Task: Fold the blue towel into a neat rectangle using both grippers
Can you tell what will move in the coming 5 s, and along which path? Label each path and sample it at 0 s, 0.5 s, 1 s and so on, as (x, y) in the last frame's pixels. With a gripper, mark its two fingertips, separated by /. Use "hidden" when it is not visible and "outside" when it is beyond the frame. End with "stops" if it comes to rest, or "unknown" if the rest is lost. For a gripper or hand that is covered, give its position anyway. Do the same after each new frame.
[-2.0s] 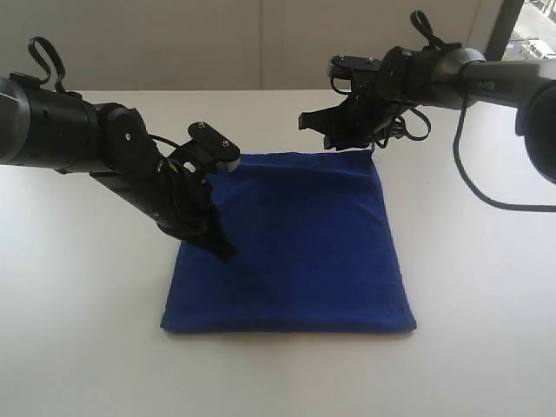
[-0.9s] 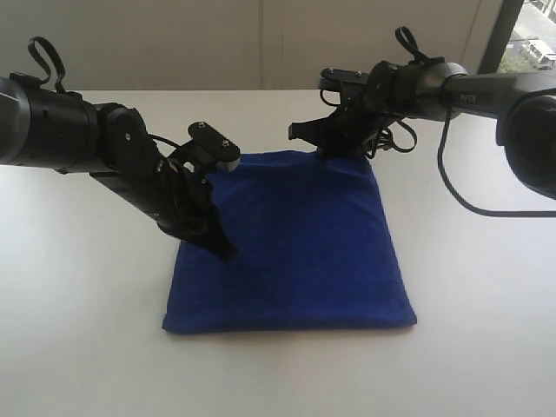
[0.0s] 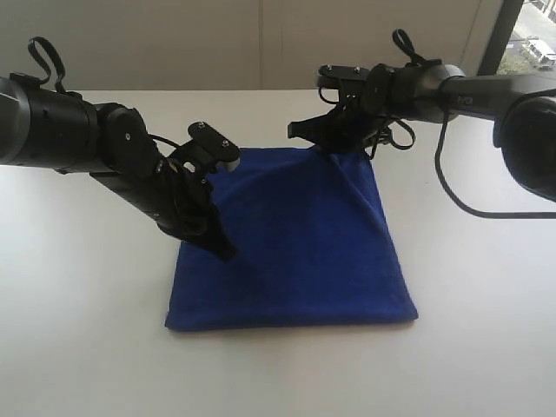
robot's right gripper: (319, 149)/(320, 149) (321, 131)/(340, 132) (345, 151)/(364, 152) (356, 154)/(356, 154) (368, 132)/(368, 132) (355, 154)/(365, 154) (359, 160)/(360, 160) (360, 153)/(362, 153) (353, 152)/(367, 153) (358, 154)/(360, 154) (363, 140)/(364, 140)

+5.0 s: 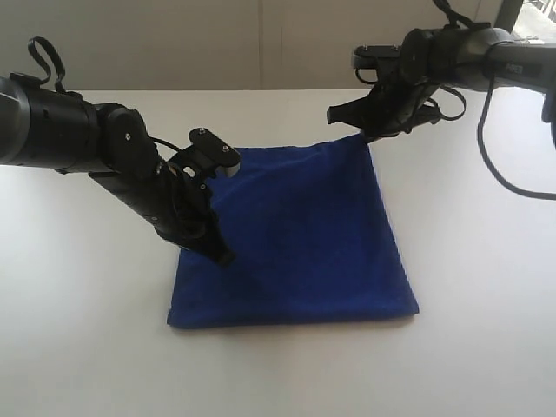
robot's left gripper: (217, 244)/(219, 246) (217, 244)/(219, 245) (202, 241)/(205, 243) (197, 142)/(200, 142) (214, 161)/(216, 161) (208, 154)/(211, 155) (207, 133)/(210, 134) (209, 154)/(211, 155) (184, 113)/(187, 114) (143, 135)/(145, 136) (143, 257)/(144, 260)
robot's right gripper: (363, 140)/(364, 140) (360, 157)/(379, 156) (408, 166)/(408, 166) (358, 199)/(358, 199) (337, 212)/(338, 212) (337, 215)/(337, 215) (337, 203)/(337, 203) (336, 212)/(336, 212) (356, 170)/(356, 170) (401, 194)/(401, 194) (396, 258)/(397, 258)

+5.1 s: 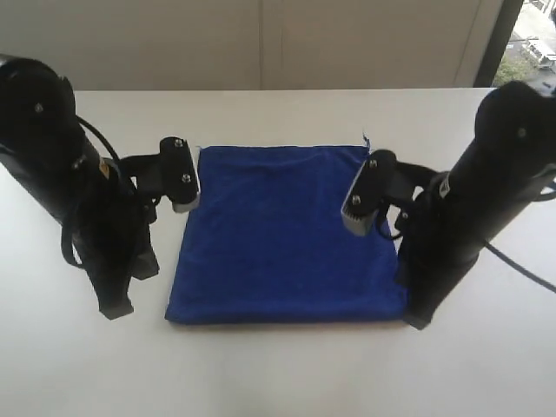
blue towel: (289, 236) (289, 236) (289, 236) (290, 239) (291, 234) (288, 213) (285, 199) (286, 199) (288, 193) (287, 197) (287, 198)
robot's left gripper: (148, 269)/(149, 272) (157, 255)/(164, 295) (182, 294)/(183, 342) (185, 311)/(185, 316) (176, 287)/(176, 293) (198, 177)/(201, 183) (195, 149)/(198, 153) (207, 155)/(210, 158) (212, 152)/(214, 155) (198, 127)/(225, 159) (198, 121)/(202, 125)
robot's right gripper: (403, 282)/(404, 281) (402, 314)/(406, 278) (395, 326)/(400, 278) (400, 309)/(400, 307) (416, 298)/(416, 296) (392, 195)/(392, 193) (377, 166)/(378, 165) (368, 173)/(369, 172) (372, 160)/(373, 159) (358, 166)/(379, 133) (382, 117)/(383, 117)

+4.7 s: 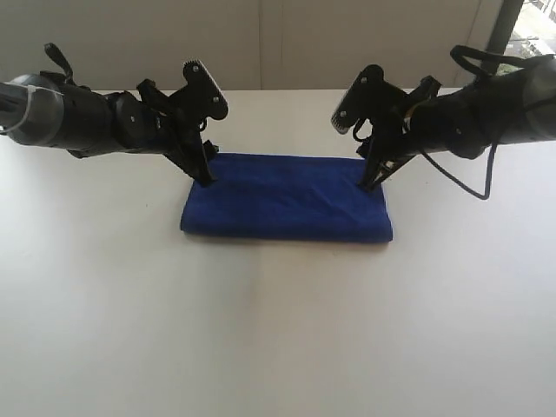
robot's left gripper: (198, 120)/(224, 152) (192, 170)/(194, 171) (195, 182)/(198, 183) (167, 192)/(170, 192) (174, 205)/(177, 205) (181, 211)/(183, 211) (182, 226)/(184, 226) (181, 241)/(183, 240) (178, 245)/(180, 245) (116, 172)/(119, 172) (5, 121)/(9, 121)
robot's right gripper: (361, 154)/(378, 128) (386, 164)/(386, 164) (374, 184)/(374, 184) (381, 185)/(381, 185) (384, 193)/(384, 193) (396, 192)/(397, 192) (387, 213)/(387, 213) (381, 216)/(381, 216) (380, 211)/(380, 211) (432, 146)/(432, 146) (525, 100)/(525, 100)

